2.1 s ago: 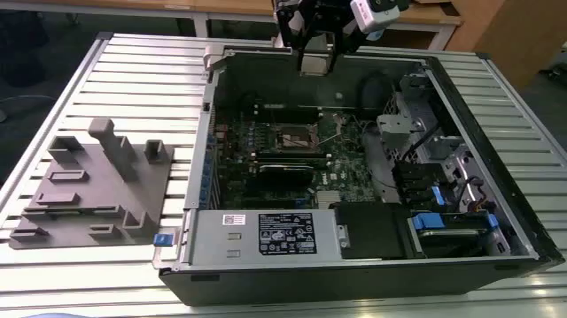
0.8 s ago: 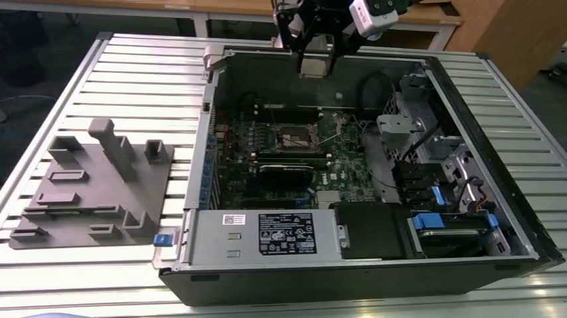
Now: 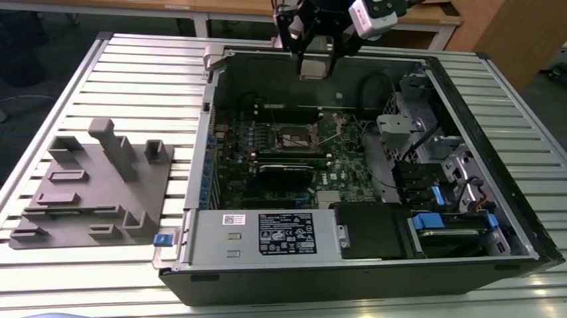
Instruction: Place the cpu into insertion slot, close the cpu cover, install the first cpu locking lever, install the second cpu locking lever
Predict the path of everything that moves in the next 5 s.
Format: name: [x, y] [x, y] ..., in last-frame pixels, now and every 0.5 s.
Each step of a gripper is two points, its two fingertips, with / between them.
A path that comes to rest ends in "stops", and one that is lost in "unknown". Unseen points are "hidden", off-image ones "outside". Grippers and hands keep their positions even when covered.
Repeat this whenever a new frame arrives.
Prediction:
silver CPU chip: [313, 70] [312, 72] [312, 74] [312, 76] [311, 79] [310, 83] [310, 84] [309, 86] stops
gripper: [327, 72]/[300, 70] [327, 74]/[300, 73] [326, 76]/[300, 75] [326, 78]/[300, 77] [325, 82]/[299, 80] [323, 86]/[298, 84] [323, 87]/[298, 85] stops

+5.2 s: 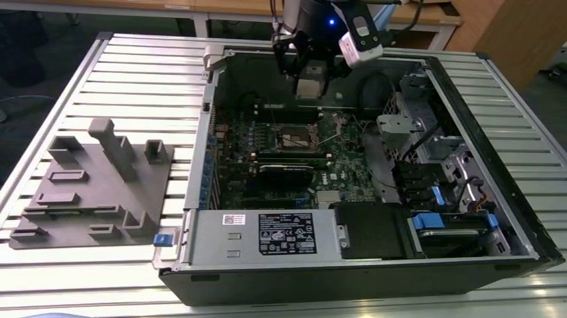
silver CPU chip: [308, 89] [307, 91] [306, 93] [306, 94] [304, 96] [302, 99] [301, 102] [301, 103] [301, 107] [300, 110] [300, 113]
gripper: [322, 91]/[296, 90] [320, 93]/[295, 92] [319, 95]/[295, 94] [319, 95]/[294, 94] [316, 98]/[292, 97] [315, 102]/[290, 100] [314, 104]/[290, 103] [314, 105]/[290, 104] [313, 108]/[290, 107] [313, 111]/[289, 110] [312, 114]/[289, 114]

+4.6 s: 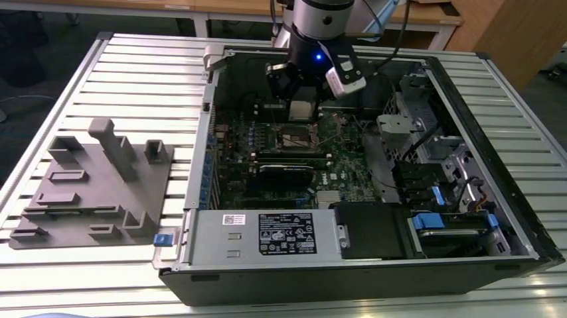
silver CPU chip: [300, 110] [300, 114] [299, 116] [299, 119] stops
gripper: [313, 112]/[289, 111] [312, 115]/[289, 115] [311, 118]/[288, 117] [311, 121]/[288, 121] [311, 122]/[288, 121] [311, 123]/[289, 122] [312, 125]/[289, 122] stops

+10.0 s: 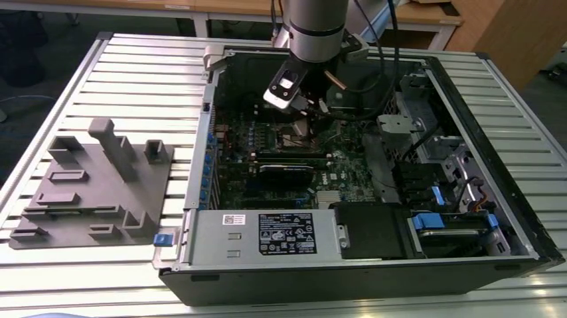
gripper: [312, 137]/[302, 122] [311, 138]/[303, 122] [311, 139]/[305, 123] [310, 140]/[306, 123] [309, 140]/[306, 124] [307, 141]/[304, 124] [306, 141]/[303, 124] [305, 139]/[302, 122] [302, 138]/[299, 122] stops

